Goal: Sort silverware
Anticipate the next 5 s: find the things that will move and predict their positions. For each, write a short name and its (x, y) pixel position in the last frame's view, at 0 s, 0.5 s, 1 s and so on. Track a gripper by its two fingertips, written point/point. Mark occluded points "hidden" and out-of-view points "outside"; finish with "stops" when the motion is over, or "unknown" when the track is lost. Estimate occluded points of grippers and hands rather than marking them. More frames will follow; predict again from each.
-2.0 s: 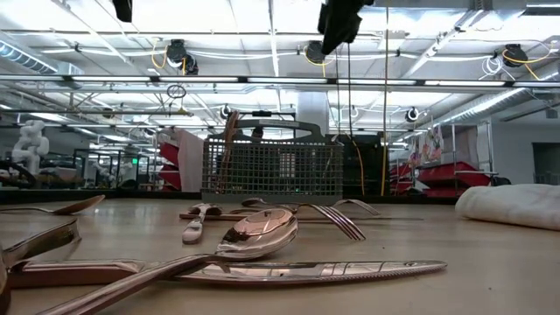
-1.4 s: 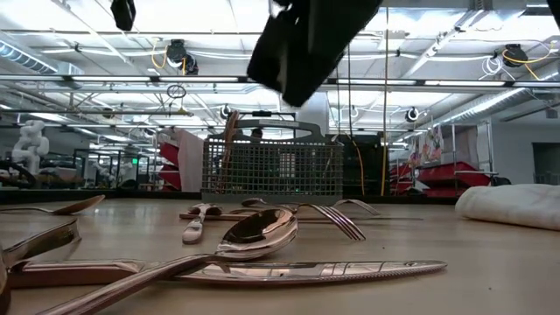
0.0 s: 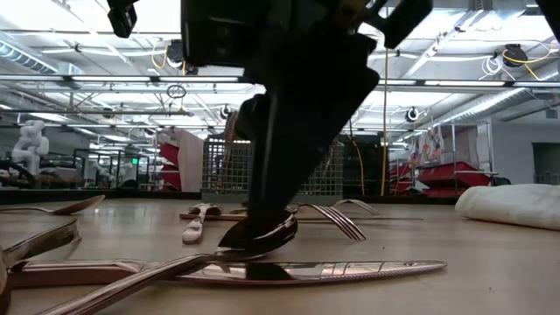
large copper spoon: (179, 264) (170, 250) (169, 231) (207, 198) (261, 133) (304, 65) (330, 89) (317, 95) (309, 115) (304, 145) (300, 160)
copper table knife: (214, 273) (190, 266) (168, 256) (156, 239) stops
curved copper utensil: (22, 250) (34, 253) (46, 251) (57, 233) stops
large copper fork: (304, 213) (304, 213) (307, 213) (319, 216) stops
robot's left gripper: outside outside outside outside outside outside outside outside (173, 3)/outside stops
robot's right gripper: (269, 200)/(255, 210) (273, 244)/(264, 245) (262, 236)/(262, 236) (315, 194)/(315, 194) (340, 116)/(340, 116) (353, 69)/(353, 69) (356, 72)/(356, 72) (325, 56)/(325, 56) (306, 99)/(306, 99) (305, 122)/(305, 122) (309, 127)/(304, 122)

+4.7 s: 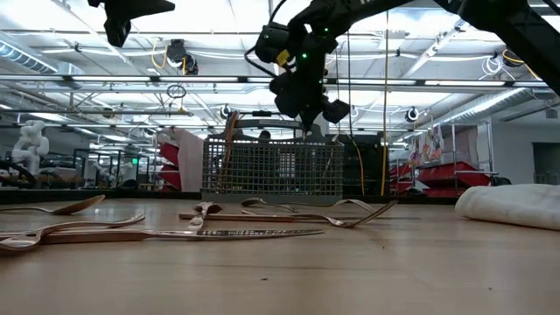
large copper spoon: (302, 157) (298, 162) (295, 166) (291, 170) stops
slender copper fork: (333, 206) (333, 206) (333, 206) (333, 206) (333, 206) (333, 206) (333, 201) (335, 191) (336, 174) (334, 134) (331, 94)
robot's right gripper: (307, 128)/(305, 127) (310, 122)/(303, 115) (311, 66)/(314, 60) (333, 131)/(337, 133) (345, 182)/(355, 182) (334, 183)/(348, 182) (349, 206)/(362, 202) (368, 219)/(369, 218) (372, 159)/(372, 159) (346, 64)/(346, 64) (349, 67)/(349, 67)

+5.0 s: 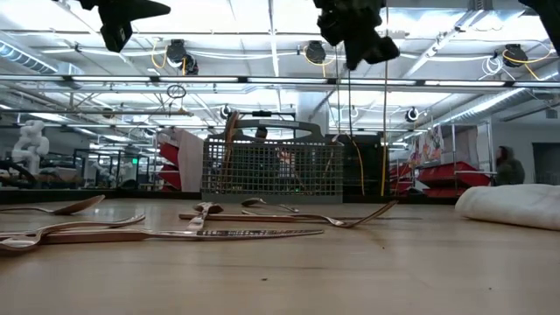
slender copper fork: (331, 94) (336, 98) (342, 101) (338, 103) (341, 105) (343, 100) (346, 90) (348, 81) (345, 88) (345, 103) (343, 114)
robot's left gripper: (168, 7)/outside (166, 3)/outside outside outside outside outside outside outside outside outside outside
robot's right gripper: (349, 67)/(349, 67) (354, 68)/(354, 68) (356, 75)/(356, 75) (357, 77)/(357, 77) (357, 78)/(357, 78) (362, 89)/(362, 89) (370, 86)/(370, 86) (376, 60)/(376, 60) (370, 67)/(370, 67) (365, 80)/(365, 80) (364, 91)/(364, 91)

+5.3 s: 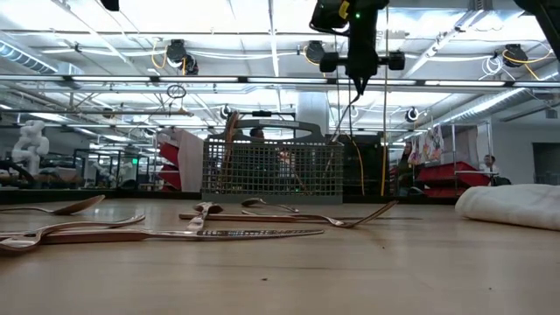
slender copper fork: (342, 120) (342, 124) (335, 149) (332, 158) stops
robot's right gripper: (361, 94)/(361, 94) (362, 97)/(362, 97) (353, 121)/(353, 121) (350, 128)/(349, 128) (352, 130)/(344, 129) (351, 130)/(336, 128) (343, 106)/(327, 100) (336, 77)/(339, 74) (365, 103)/(374, 99) (371, 144)/(378, 141) (333, 117)/(340, 117)

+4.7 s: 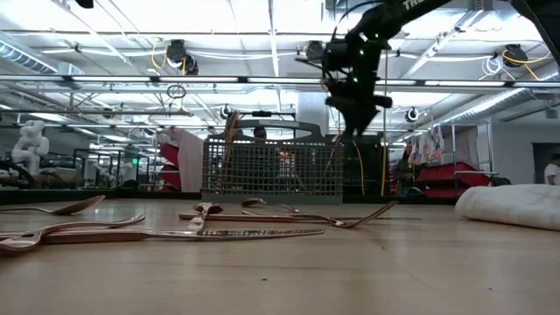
small copper spoon: (268, 205) (268, 205) (268, 205) (268, 205) (268, 205) (268, 205) (265, 194) (253, 139) (240, 85) (241, 45) (287, 68)
robot's right gripper: (349, 138)/(357, 137) (336, 114)/(343, 114) (328, 70)/(330, 82) (298, 97)/(307, 118) (288, 141)/(307, 148) (265, 155)/(283, 162) (250, 202)/(270, 207) (253, 207)/(254, 208) (205, 111)/(205, 111) (232, 26)/(232, 26) (287, 64)/(287, 64)

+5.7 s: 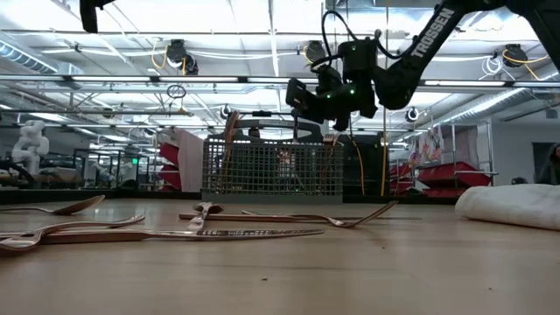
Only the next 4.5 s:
small copper spoon: (296, 121) (293, 139) (291, 154) (288, 161) (286, 167) stops
copper spoon: (46, 208) (46, 208) (46, 208) (46, 208) (46, 208) (46, 208) (46, 208) (48, 208) (90, 201) (213, 179)
robot's left gripper: outside outside outside (144, 49)/(141, 35) (47, 142)/(32, 134) (46, 173)/(28, 170) (44, 198)/(26, 199) (37, 227)/(27, 230) (89, 188)/(89, 188) (224, 96)/(224, 96)
robot's right gripper: (293, 112)/(293, 112) (291, 130)/(292, 131) (283, 125)/(293, 129) (304, 37)/(314, 43) (311, 38)/(319, 45) (312, 45)/(320, 51) (312, 46)/(320, 53) (312, 46)/(320, 54) (312, 43)/(321, 52) (326, 24)/(334, 33)

